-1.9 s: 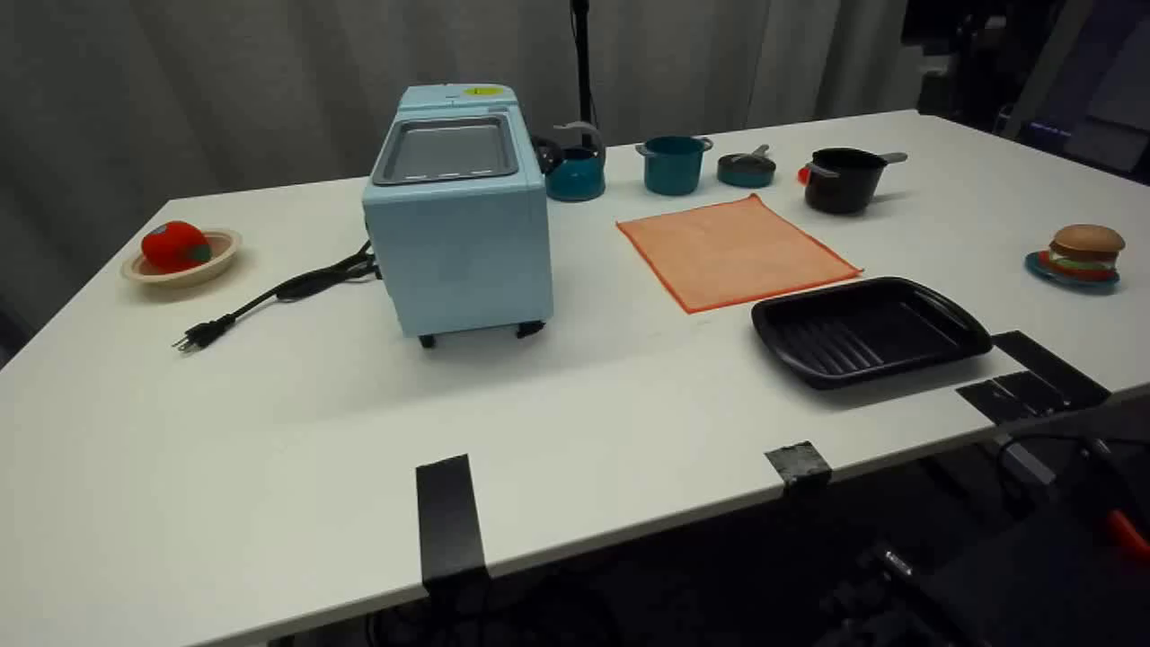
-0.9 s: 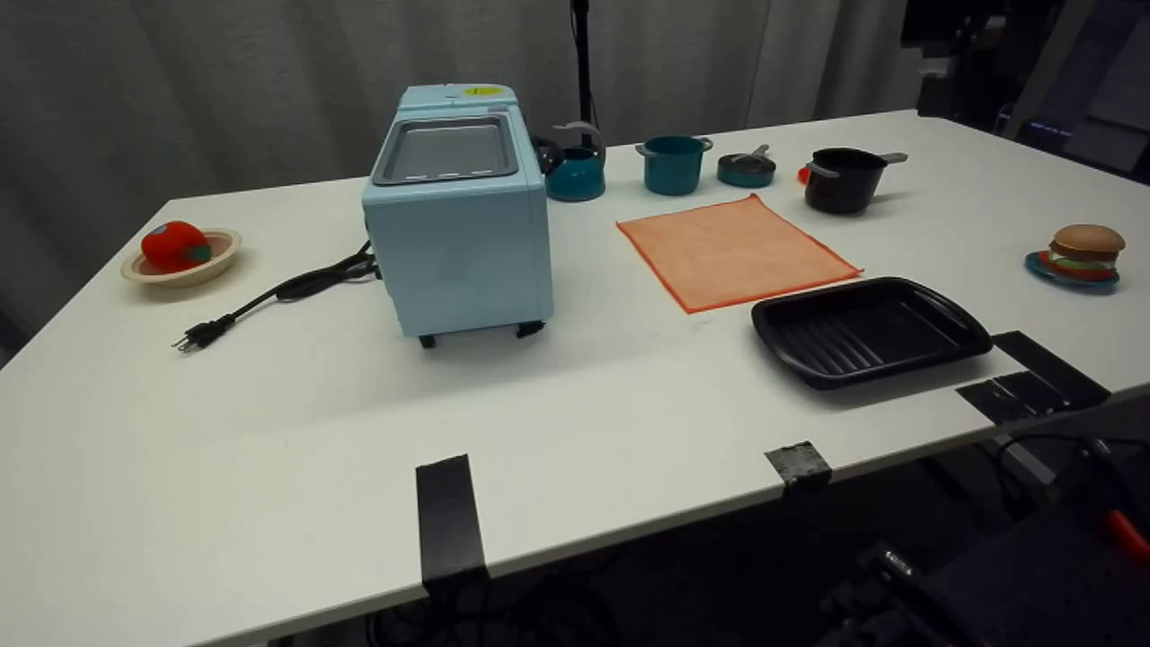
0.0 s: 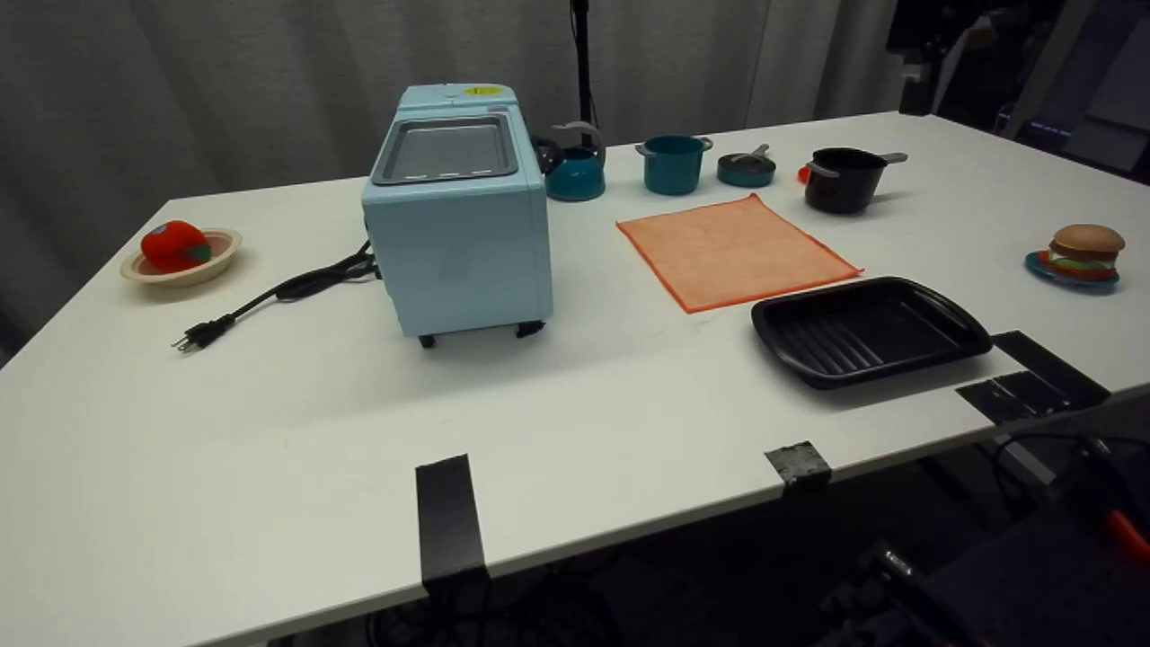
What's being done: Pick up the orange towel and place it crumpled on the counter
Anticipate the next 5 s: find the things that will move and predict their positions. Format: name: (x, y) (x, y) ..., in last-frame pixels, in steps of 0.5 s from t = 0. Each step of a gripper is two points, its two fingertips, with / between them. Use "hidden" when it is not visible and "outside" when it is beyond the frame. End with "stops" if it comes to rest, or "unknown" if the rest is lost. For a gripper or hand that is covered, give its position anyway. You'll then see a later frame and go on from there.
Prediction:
gripper: (995, 87)/(923, 112) (932, 113)/(861, 122) (870, 165)/(804, 168) (860, 212)/(795, 211) (855, 249)/(792, 245) (871, 260)/(809, 255) (872, 276)/(812, 271) (838, 278)/(805, 275) (807, 270)/(800, 270) (807, 249)/(799, 248) (798, 187)/(791, 186)

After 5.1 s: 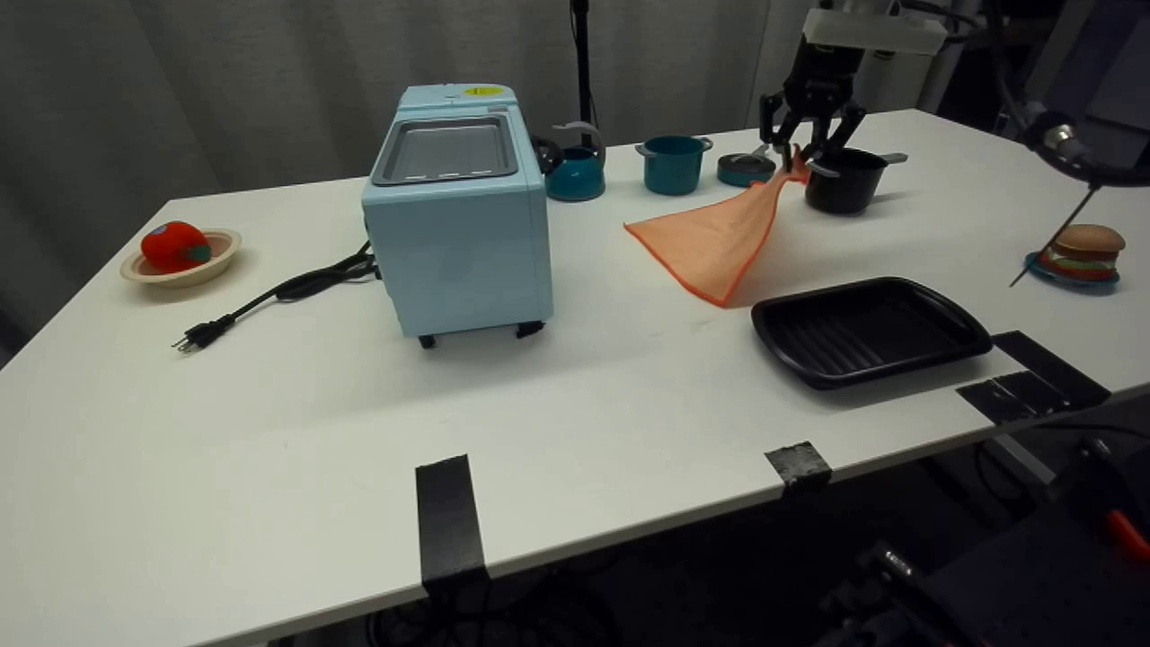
orange towel: (719, 237) (734, 212) (735, 199) (744, 174) (742, 164) (740, 133) (725, 108) (718, 177) (714, 216) stops
gripper: (796, 177)/(788, 176) (785, 125)/(777, 124) (779, 115)/(772, 114) (782, 92)/(775, 90) (770, 75)/(764, 72) (765, 42)/(759, 39) outside (732, 131)/(724, 128) (731, 188)/(724, 186) (729, 167)/(722, 165) (743, 163)/(724, 157)

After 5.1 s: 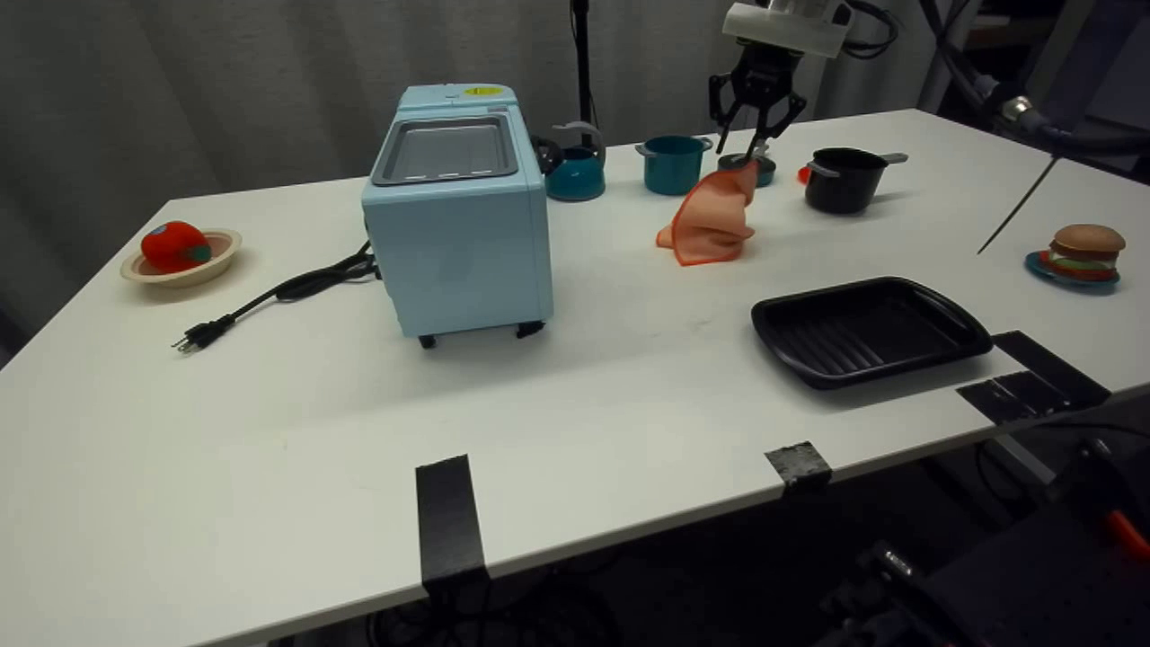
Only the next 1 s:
gripper: (746, 162)/(722, 155) (760, 152)/(708, 135) (749, 154)/(696, 135)

